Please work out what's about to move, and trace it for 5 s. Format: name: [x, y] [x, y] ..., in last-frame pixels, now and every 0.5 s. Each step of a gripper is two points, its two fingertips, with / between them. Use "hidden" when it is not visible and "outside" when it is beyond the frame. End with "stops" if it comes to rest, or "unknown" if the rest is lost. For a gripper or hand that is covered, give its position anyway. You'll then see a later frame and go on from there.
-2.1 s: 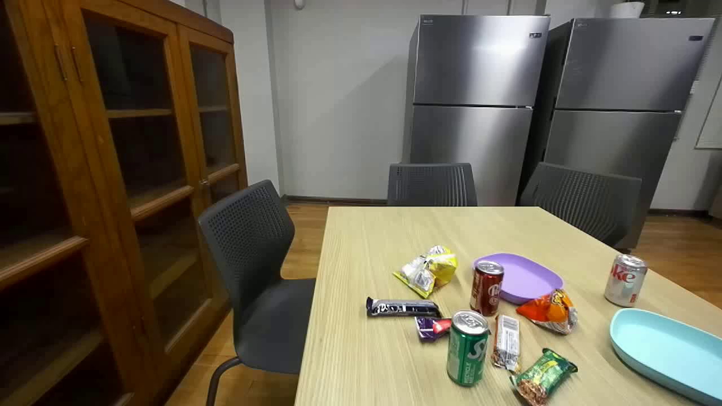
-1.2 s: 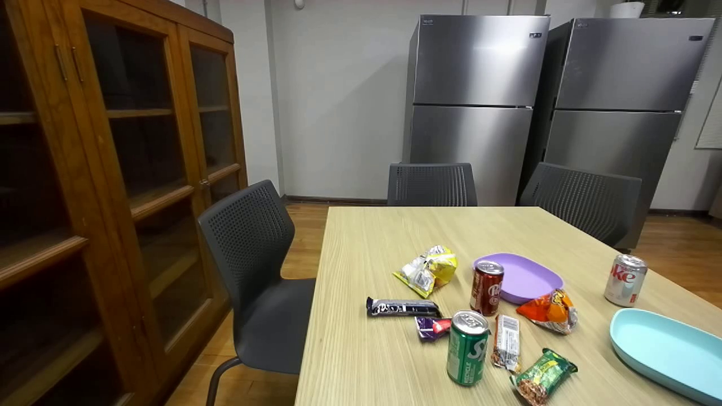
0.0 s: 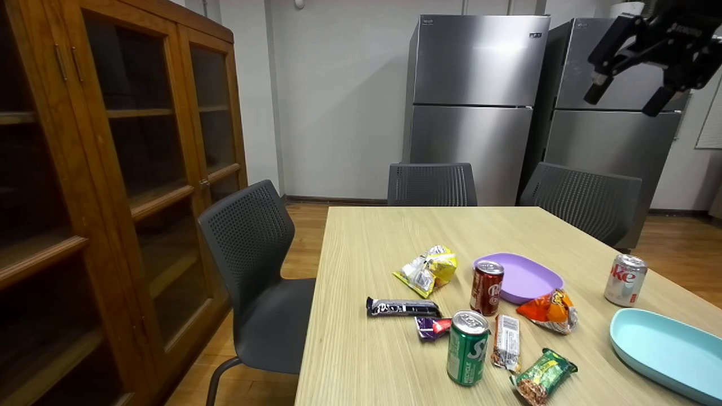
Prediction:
gripper: [645, 113]/[593, 104] [610, 143]/[562, 138] [592, 175]/[544, 173] [583, 200]/[536, 199] [583, 202]/[536, 201] [580, 225]/[534, 225] [551, 241]/[508, 242] [533, 255]/[492, 257] [523, 271]/[482, 274] [517, 275]/[477, 278] [511, 279]/[471, 281]

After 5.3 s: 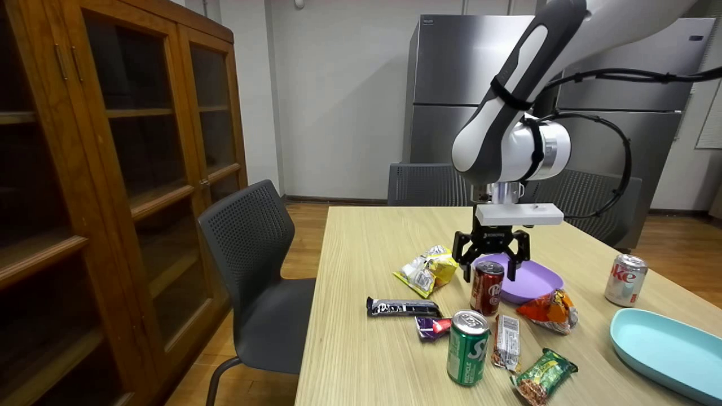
dark red Dr Pepper can: [486, 288] [483, 285] [481, 280] [484, 262] [491, 248] [490, 250] [490, 252] [490, 254] stops
gripper: [509, 279]/[469, 282] [500, 283]/[473, 284] [496, 275]/[470, 277] [500, 258]/[473, 258] [508, 242]/[481, 242] [511, 241]/[484, 240] [507, 249]/[482, 247] [503, 252]/[478, 250] [504, 253]/[477, 250] [509, 239]/[472, 235] [528, 224]/[489, 220]

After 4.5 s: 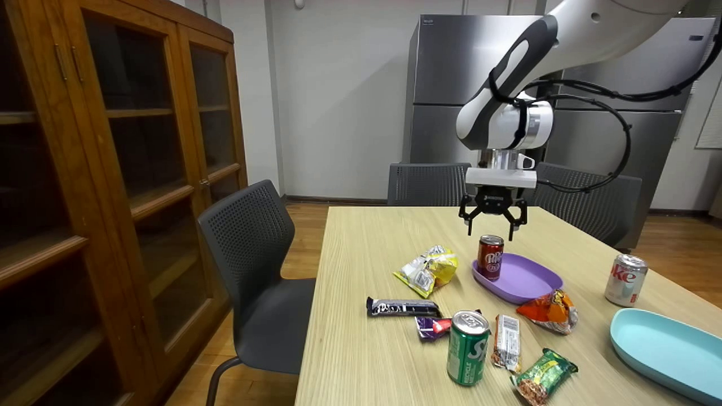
gripper: [509, 240]/[472, 236] [526, 224]/[486, 220] [581, 228]/[534, 223] [601, 234]/[552, 228] [601, 234]/[552, 228] [632, 234]/[581, 226] [671, 252]/[616, 243] [670, 270]/[617, 257] [666, 275]/[615, 262] [664, 278]/[613, 265] [655, 280]/[616, 269]

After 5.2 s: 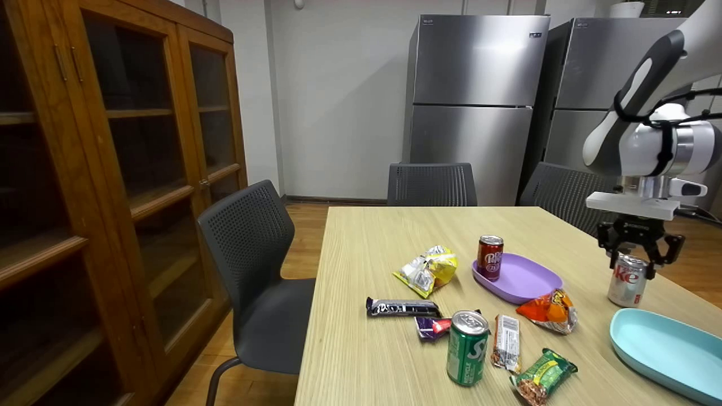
silver Diet Coke can: [628, 281] [605, 260] [579, 235] [557, 238] [536, 242] [519, 246] [512, 249] stops
gripper: [650, 278]/[616, 270] [627, 258]/[596, 248] [599, 233]/[570, 224] [564, 231]/[537, 223] [546, 239]/[520, 231] [536, 244]/[511, 236] [529, 247]/[505, 239] [532, 231]/[498, 220] [525, 201]/[489, 192] [509, 195]/[471, 187] [498, 209]/[460, 204]

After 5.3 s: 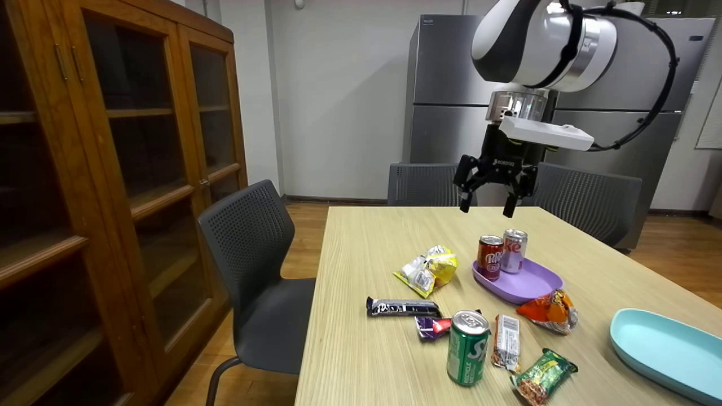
green Sprite can: [468, 348] [468, 348] [468, 348] [468, 348] [468, 348] [468, 348] [468, 348] [465, 342] [462, 324] [474, 278] [514, 247]
gripper: [505, 216]/[466, 213] [497, 220]/[459, 218] [477, 237]/[440, 241] [475, 257]/[439, 265] [485, 282]/[453, 296] [488, 311]/[457, 331] [486, 317]/[458, 343] [482, 329]/[459, 351] [468, 309]/[450, 325] [479, 264]/[459, 275] [526, 236]/[508, 244]

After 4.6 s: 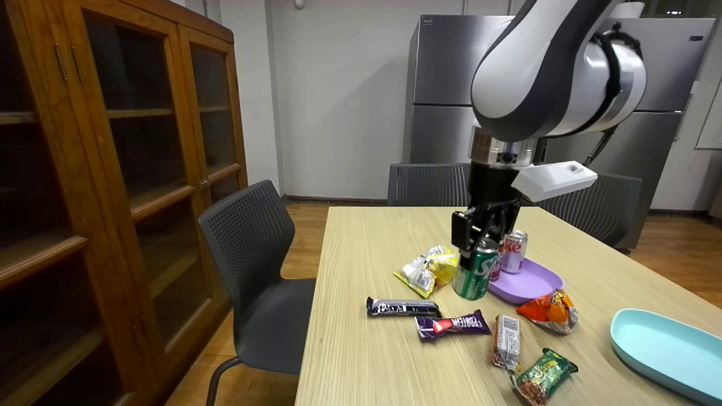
green Sprite can: [476, 268] [522, 243] [545, 231] [537, 239] [533, 249] [531, 259] [529, 267] stops
gripper: [487, 257]/[467, 267] [534, 233]/[517, 240] [557, 223]/[540, 229] [550, 231]/[533, 236] [543, 244]/[528, 249] [542, 252]/[527, 258] [540, 257]/[525, 262] [545, 238]/[521, 246] [549, 215]/[524, 220] [546, 211]/[515, 213] [527, 224]/[491, 227]

